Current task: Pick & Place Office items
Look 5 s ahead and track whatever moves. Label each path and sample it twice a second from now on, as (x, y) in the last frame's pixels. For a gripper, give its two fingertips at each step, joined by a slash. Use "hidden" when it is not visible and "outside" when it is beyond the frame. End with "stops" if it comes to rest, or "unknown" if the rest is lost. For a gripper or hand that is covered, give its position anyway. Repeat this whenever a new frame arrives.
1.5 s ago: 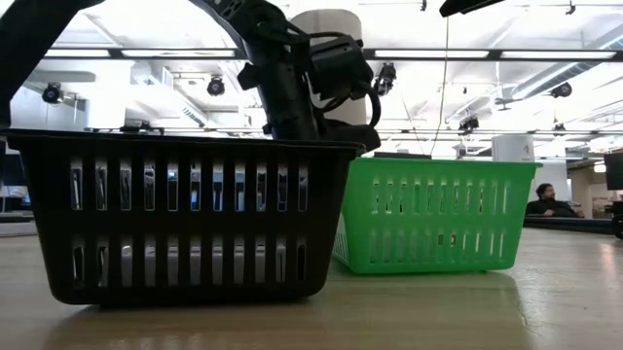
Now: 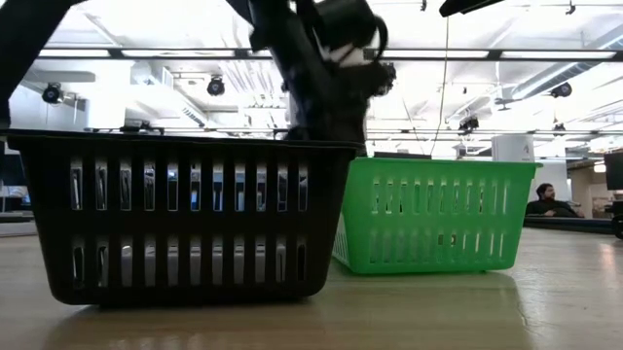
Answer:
dark blue box: hidden hidden (235, 53) (225, 62) (210, 76) (207, 95) (189, 111) (160, 126) (131, 141) (113, 146) (112, 156)
robot's left gripper: (352, 172)/(364, 166) (321, 91)/(329, 75) (262, 81)/(269, 53) (239, 88)/(248, 51) (221, 105)/(231, 62) (214, 144)/(225, 96) (217, 146)/(233, 81) (225, 143)/(236, 80) (144, 181)/(155, 160) (117, 190)/(128, 175) (126, 197)/(138, 190)

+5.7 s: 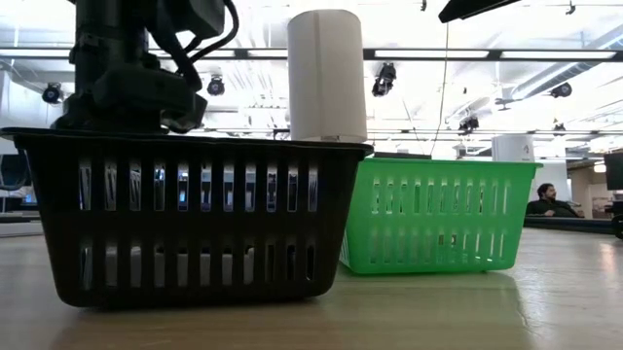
robot's left gripper: (113, 214)/(126, 214) (121, 215)/(135, 213) (112, 245)/(127, 244) (110, 249)/(123, 248) (122, 238)/(132, 234) (179, 70)/(182, 38) outside outside outside outside outside
robot's right gripper: (441, 19)/(455, 17) (441, 18)/(455, 17) (440, 18)/(455, 17) (440, 18)/(454, 16) (440, 18)/(454, 16) (442, 27)/(453, 19) outside outside outside outside outside

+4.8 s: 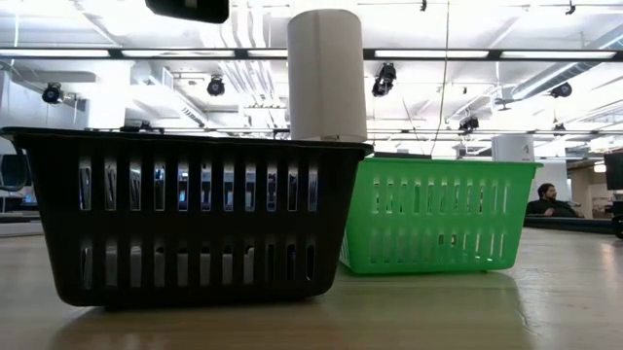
robot's left gripper: outside outside outside outside outside outside outside outside outside outside (196, 1)/outside
robot's right gripper: outside outside outside outside outside outside outside outside outside outside (323, 21)/(319, 28)

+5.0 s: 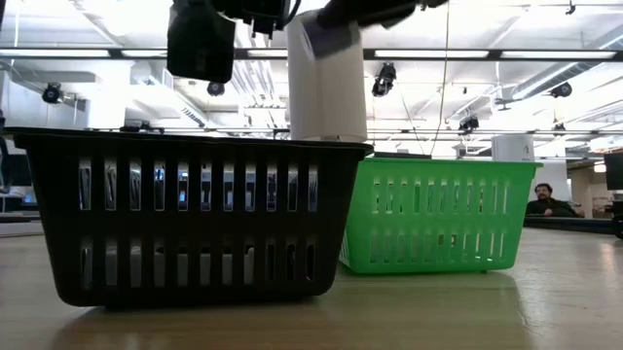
small clear tub with purple contents: (328, 34) (387, 122) (426, 146) hidden hidden hidden hidden hidden hidden hidden hidden
robot's left gripper: (196, 1)/outside (202, 5)/outside (212, 24)/outside (239, 69)/outside (260, 111)/(269, 61) (245, 173)/(259, 165) (265, 177)/(292, 160) (277, 172)/(307, 150) (272, 195)/(303, 177) (296, 224)/(328, 208) (301, 223)/(334, 209)
robot's right gripper: (323, 21)/(319, 28) (373, 109)/(369, 115) (419, 157)/(414, 164) (419, 167)/(412, 176) (389, 149)/(385, 164) (361, 129)/(373, 124) (359, 117)/(370, 112) (357, 109)/(367, 105) (356, 91)/(364, 89) (355, 89)/(362, 87) (364, 89)/(368, 91)

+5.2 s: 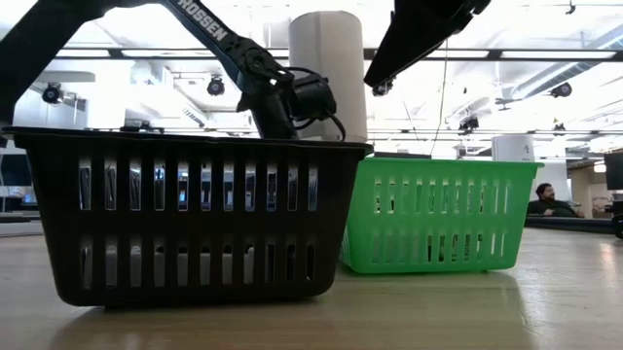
small clear tub with teal contents: hidden hidden hidden hidden hidden hidden hidden hidden hidden (301, 121) (298, 80)
robot's left gripper: (296, 224)/(328, 212) (292, 222)/(323, 211) (296, 220)/(328, 209) (289, 227)/(321, 218) (288, 227)/(319, 222) (276, 226)/(305, 228) (274, 230)/(303, 231) (277, 231)/(301, 232) (285, 219)/(308, 219) (296, 163)/(320, 155) (298, 90)/(322, 61)
robot's right gripper: (369, 84)/(371, 86) (371, 77)/(372, 80) (371, 76)/(372, 80) (371, 76)/(372, 80) (361, 70)/(366, 73) (361, 69)/(370, 75) (368, 65)/(374, 72) (368, 67)/(375, 73) (369, 67)/(375, 73) (370, 69)/(376, 74) (380, 71)/(384, 75)

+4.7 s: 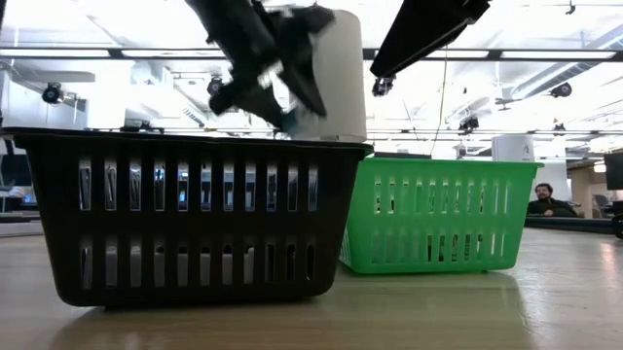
small clear tub with teal contents: (301, 121) (296, 53) hidden hidden hidden hidden hidden hidden hidden hidden hidden
robot's left gripper: (298, 129)/(322, 113) (301, 76)/(325, 40) outside outside outside outside outside outside outside outside outside
robot's right gripper: (377, 73)/(381, 76) (384, 62)/(384, 65) (382, 13)/outside outside outside outside outside outside outside outside outside

